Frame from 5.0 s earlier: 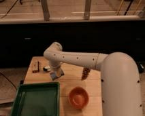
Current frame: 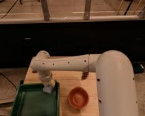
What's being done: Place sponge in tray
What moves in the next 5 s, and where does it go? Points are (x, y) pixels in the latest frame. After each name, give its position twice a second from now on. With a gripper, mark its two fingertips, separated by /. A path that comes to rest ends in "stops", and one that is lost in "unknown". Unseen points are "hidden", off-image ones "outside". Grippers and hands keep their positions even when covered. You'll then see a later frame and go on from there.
blue-gray sponge: (49, 88) (49, 88) (49, 88) (49, 89) (49, 89) (49, 89) (49, 90) (49, 90) stops
robot's right gripper: (49, 87)/(47, 87) (48, 88)/(47, 88) (48, 88)/(47, 88) (48, 89)/(46, 89) (48, 89)/(46, 89) (48, 90)/(46, 90) (48, 90)/(46, 90) (48, 90)/(46, 90) (48, 91)/(46, 91) stops

